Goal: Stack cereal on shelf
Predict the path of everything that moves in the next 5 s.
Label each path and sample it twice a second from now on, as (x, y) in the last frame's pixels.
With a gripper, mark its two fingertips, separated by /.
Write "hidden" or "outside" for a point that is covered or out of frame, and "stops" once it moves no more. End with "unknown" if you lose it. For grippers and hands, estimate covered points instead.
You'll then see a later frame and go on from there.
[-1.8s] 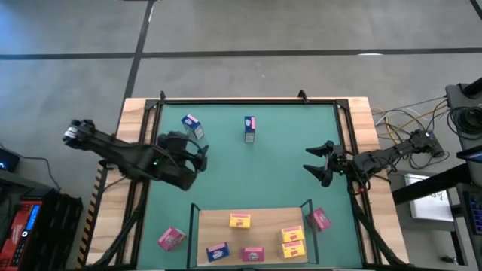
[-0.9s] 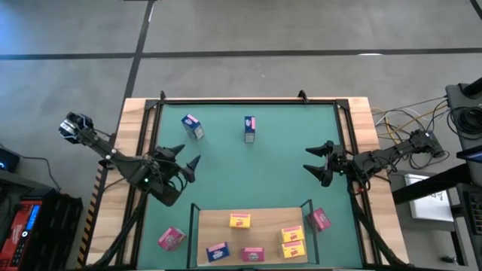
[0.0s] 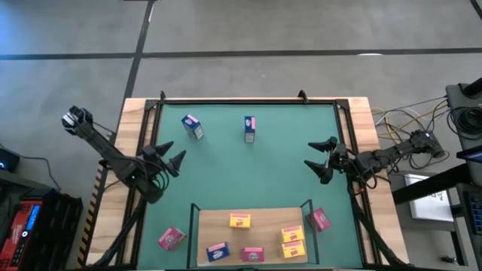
robot's left gripper: (174, 142)/(185, 151) (178, 149)/(187, 161) (190, 163)/(189, 183) (185, 155)/(186, 175) (186, 156)/(187, 176) (187, 157)/(189, 178) (184, 154)/(185, 173) stops
robot's right gripper: (303, 162)/(307, 145) (303, 162)/(307, 145) (303, 161)/(307, 145) (307, 162)/(307, 147) (304, 156)/(308, 142) (294, 163)/(299, 147) (286, 167)/(291, 151) (277, 186)/(278, 169) (271, 179)/(273, 166) (257, 175)/(272, 169) (247, 185)/(266, 188)

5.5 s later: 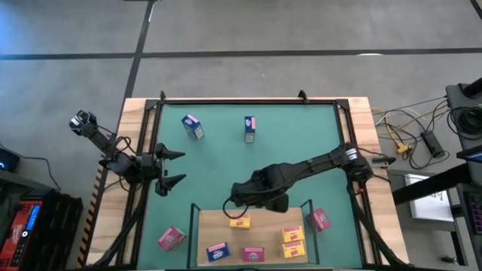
yellow cereal box: (240, 221) (240, 221) (240, 221) (239, 222) (238, 222) (237, 222) (236, 223) (242, 219) (254, 211) (263, 206) (275, 207)
robot's right gripper: (242, 202)/(263, 207) (236, 204)/(258, 207) (231, 208)/(253, 208) (226, 218)/(248, 219) (226, 218)/(248, 220) (223, 223)/(245, 226) (223, 224)/(244, 225) (230, 221)/(248, 223) (245, 211)/(263, 213) (252, 207)/(271, 208) (260, 206)/(278, 209)

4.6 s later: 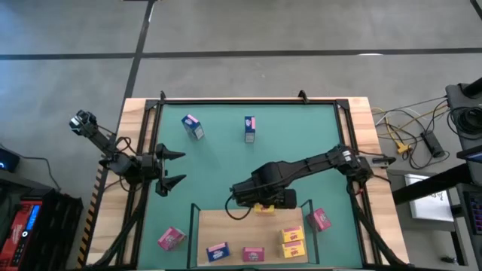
yellow cereal box: (264, 205) (277, 207) (284, 210) (287, 211) (289, 213) stops
robot's right gripper: (254, 206)/(273, 208) (264, 208)/(282, 210) (272, 214)/(290, 213) (276, 214)/(295, 214) (274, 216)/(292, 215) (276, 218)/(294, 217) (275, 219)/(295, 218) (277, 217)/(297, 216) (277, 213)/(297, 211) (273, 204)/(292, 201) (267, 184)/(285, 181)

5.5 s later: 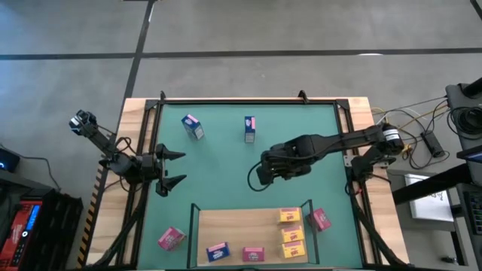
robot's right gripper: (264, 180)/(282, 175) (280, 176)/(299, 175) (289, 181)/(310, 184) (303, 191)/(323, 198) (313, 199)/(331, 212) (318, 209)/(335, 225) (317, 212)/(334, 228) (317, 204)/(338, 212) (319, 212)/(333, 198) (333, 227)/(330, 205) (336, 230)/(324, 210)

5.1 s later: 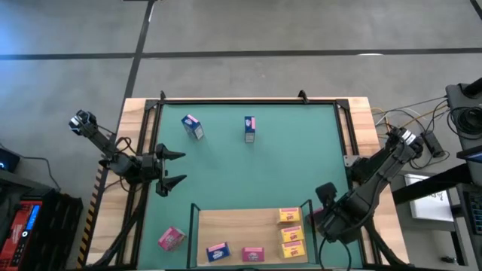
robot's right gripper: (336, 229)/(324, 209) (330, 228)/(320, 207) (329, 230)/(319, 210) (331, 234)/(321, 213) (330, 234)/(319, 213) (328, 235)/(317, 214) (329, 234)/(317, 214) (327, 234)/(315, 214) (324, 234)/(313, 214) (323, 233)/(312, 214) (320, 223)/(314, 208)

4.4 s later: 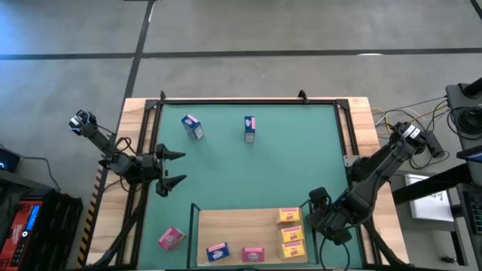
pink cereal box: (318, 219) (316, 215) (318, 193) (299, 166) hidden hidden (264, 186) (257, 193) (253, 192) (258, 205) (260, 216)
robot's right gripper: (323, 234)/(312, 215) (319, 227)/(312, 212) (319, 204)/(316, 186) (302, 176)/(302, 158) (282, 175)/(285, 158) (265, 183)/(267, 166) (262, 192)/(258, 175) (260, 197)/(250, 182) (259, 195)/(248, 184) (264, 208)/(251, 199) (269, 218)/(254, 210)

